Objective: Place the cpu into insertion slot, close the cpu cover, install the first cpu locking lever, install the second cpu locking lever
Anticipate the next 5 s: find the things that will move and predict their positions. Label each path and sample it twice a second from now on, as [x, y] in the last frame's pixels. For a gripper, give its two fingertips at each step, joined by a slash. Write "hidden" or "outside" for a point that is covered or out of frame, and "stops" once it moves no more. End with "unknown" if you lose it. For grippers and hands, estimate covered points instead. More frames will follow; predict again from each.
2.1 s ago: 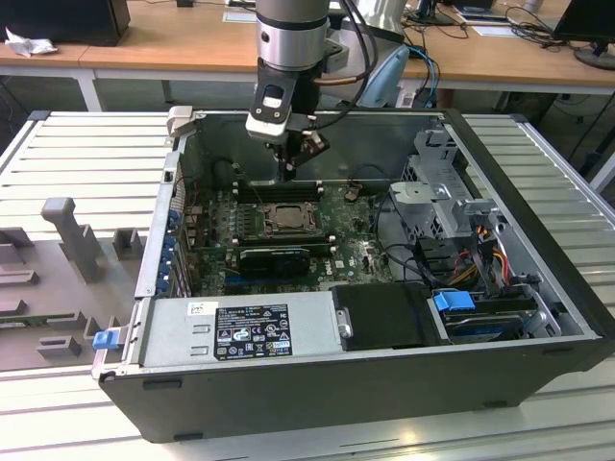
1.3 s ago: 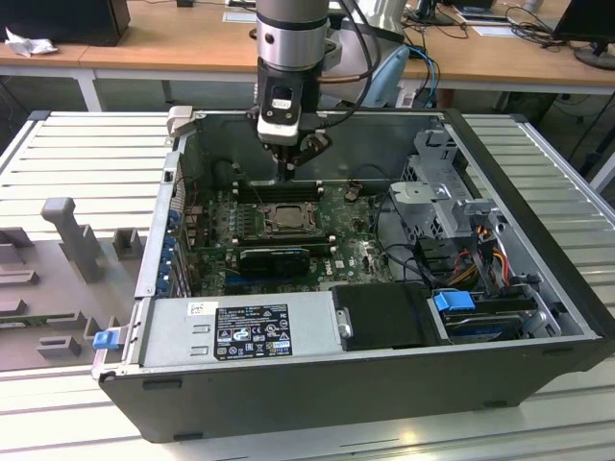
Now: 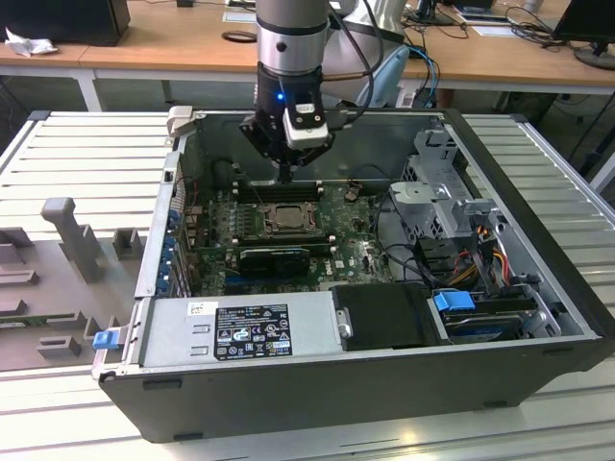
first metal CPU locking lever: [257, 192] [257, 192] [257, 192] [257, 192] [257, 192] [257, 192] [257, 192] [257, 192] [257, 192] [265, 193] [273, 194]
gripper: [286, 183]/[286, 183] [287, 183]/[287, 183] [286, 184]/[286, 184] [280, 185]/[280, 185] [270, 185]/[269, 185] [259, 187]/[259, 187] [247, 189]/[247, 189] [237, 188]/[237, 188] [237, 183]/[237, 183] [248, 182]/[248, 182] [268, 183]/[268, 183]

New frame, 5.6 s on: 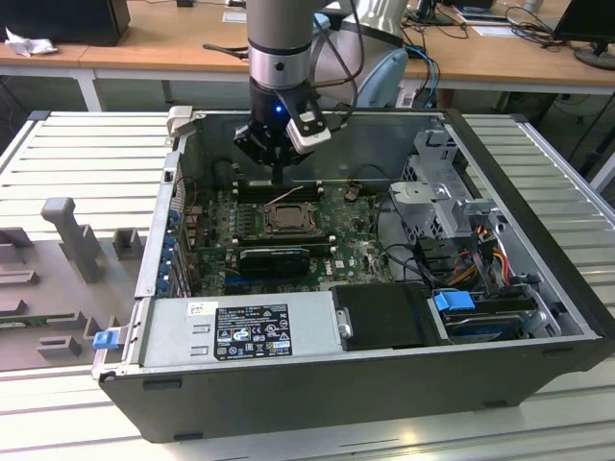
gripper: [277, 183]/[277, 183] [280, 183]/[279, 183] [281, 186]/[281, 186] [287, 188]/[287, 188] [288, 191]/[288, 191] [291, 193]/[291, 193] [293, 195]/[293, 195] [295, 196]/[295, 196] [295, 199]/[295, 199] stops

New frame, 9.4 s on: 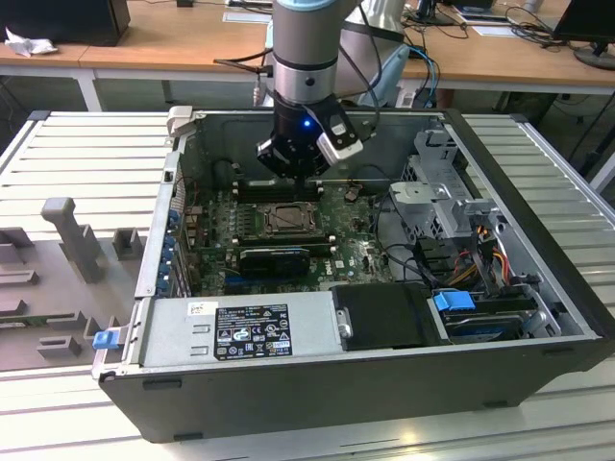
gripper: [299, 194]/[298, 194] [300, 204]/[299, 204] [298, 209]/[298, 209] [298, 216]/[298, 216] [296, 222]/[296, 222] [286, 223]/[285, 224] [284, 228]/[284, 228] [280, 231]/[279, 231] [274, 231]/[273, 231] [268, 231]/[268, 231] [264, 232]/[264, 232]

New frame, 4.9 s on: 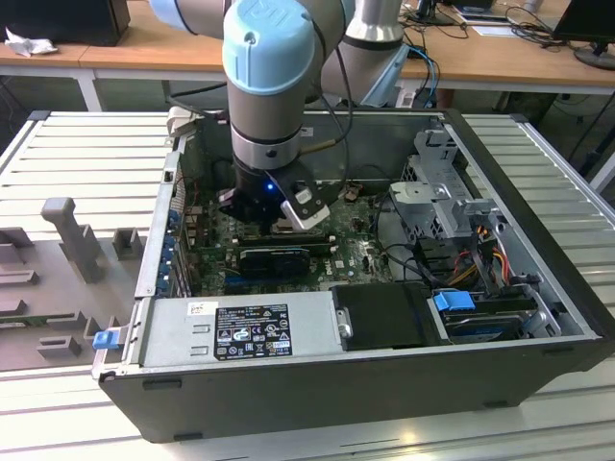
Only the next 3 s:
gripper: [265, 232]/[265, 232] [264, 235]/[264, 235] [264, 234]/[263, 234] [263, 233]/[262, 233] [262, 226]/[262, 226] [262, 213]/[262, 213] [262, 210]/[262, 210]

